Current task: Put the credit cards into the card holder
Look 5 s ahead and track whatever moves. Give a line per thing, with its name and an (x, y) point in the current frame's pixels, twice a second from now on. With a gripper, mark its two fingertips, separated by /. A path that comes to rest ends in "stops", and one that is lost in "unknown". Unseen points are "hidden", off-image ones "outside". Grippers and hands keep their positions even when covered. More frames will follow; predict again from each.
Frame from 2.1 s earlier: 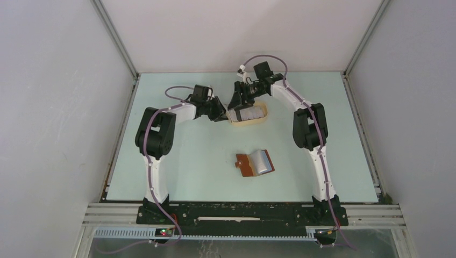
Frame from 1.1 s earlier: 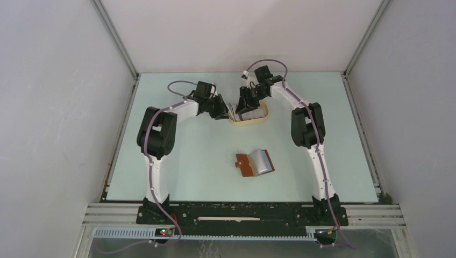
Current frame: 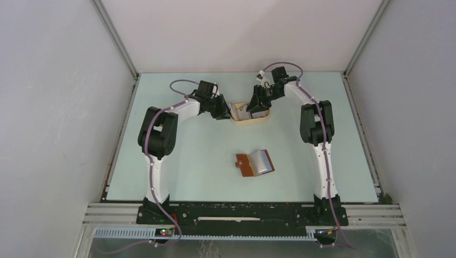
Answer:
black credit card: hidden hidden hidden (248, 113) (250, 112) (253, 109) (256, 102) (266, 115) (275, 137) (281, 141) (282, 141)
robot's left gripper: (231, 117)/(233, 116) (231, 118)/(234, 117) (231, 118)/(234, 117) (231, 119)/(234, 118) (231, 119)/(234, 118) (231, 119)/(234, 118) (227, 112)/(232, 110) (223, 111)/(230, 109) (252, 140)/(261, 141) (251, 152)/(263, 153) (256, 154)/(267, 156)
robot's right gripper: (247, 111)/(251, 113) (244, 112)/(248, 114) (239, 113)/(244, 116) (244, 110)/(247, 113) (247, 111)/(250, 112) (251, 112)/(251, 112) (258, 103)/(258, 103) (267, 110)/(267, 110) (279, 144)/(279, 144) (284, 142)/(284, 142) (283, 143)/(283, 143)

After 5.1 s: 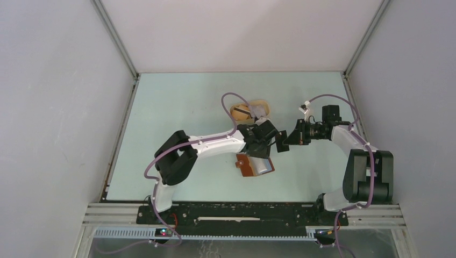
black credit card: (281, 141) (281, 142) (275, 147) (268, 152) (263, 156) (258, 160) (253, 164) (254, 163) (253, 161) stops
robot's left gripper: (256, 155)/(266, 157) (258, 160)/(259, 160) (248, 159)/(250, 159) (244, 163)/(245, 163) (246, 165)/(247, 165) (242, 166)/(244, 165) (244, 161)/(248, 160) (248, 162)/(251, 161) (241, 167)/(247, 163) (245, 164)/(249, 160) (247, 161)/(248, 159)
robot's right gripper: (283, 143)/(283, 143) (282, 143)/(282, 143) (272, 149)/(272, 149) (271, 153)/(271, 153) (268, 157)/(268, 157) (260, 160)/(260, 160) (254, 165)/(254, 165) (255, 163)/(255, 163) (255, 160)/(255, 160) stops

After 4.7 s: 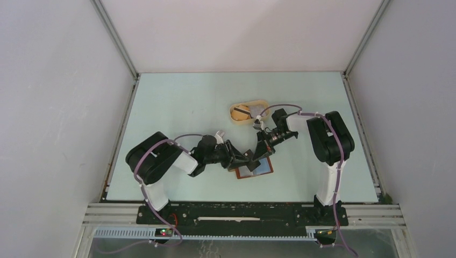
robot's right gripper: (252, 160)/(252, 160) (251, 161)/(251, 161) (251, 161)/(253, 162) (257, 157)/(260, 157) (263, 162)/(263, 162) stops

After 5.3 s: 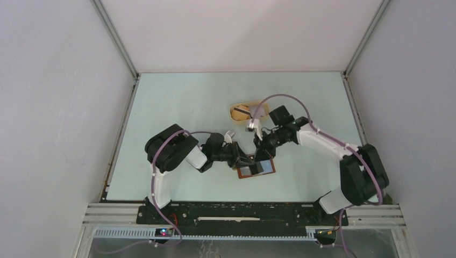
robot's right gripper: (254, 161)/(254, 161) (244, 171)/(244, 171) (246, 169)/(246, 169) (248, 167)/(248, 167) (255, 164)/(255, 164) (265, 155)/(265, 154) (265, 155)/(268, 151) (265, 158)/(269, 157) (264, 157)/(269, 157) (264, 157)/(267, 157) (263, 155)/(265, 155)

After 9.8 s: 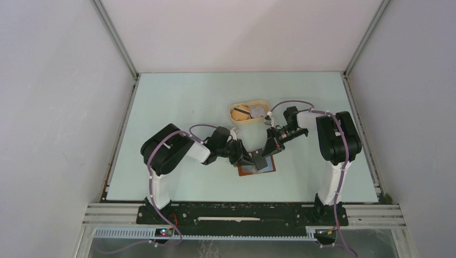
black credit card: (259, 159) (261, 159) (257, 160) (253, 162) (250, 162) (250, 162) stops
robot's left gripper: (254, 163)/(255, 162) (249, 162)/(250, 161) (248, 161)/(249, 160) (246, 160)/(247, 159) (245, 160)/(247, 159) (245, 160)/(247, 159) (246, 160)/(247, 159) (246, 160)/(247, 159) (246, 160)/(247, 159) (246, 160)/(247, 159) (239, 159)/(241, 158)
robot's right gripper: (261, 157)/(261, 157) (264, 156)/(264, 156) (259, 156)/(261, 157) (253, 161)/(255, 161) (253, 161)/(255, 161) (253, 160)/(256, 161) (254, 160)/(257, 161) (257, 157)/(260, 158) (264, 152)/(268, 151) (257, 157)/(257, 157) (256, 161)/(256, 160)

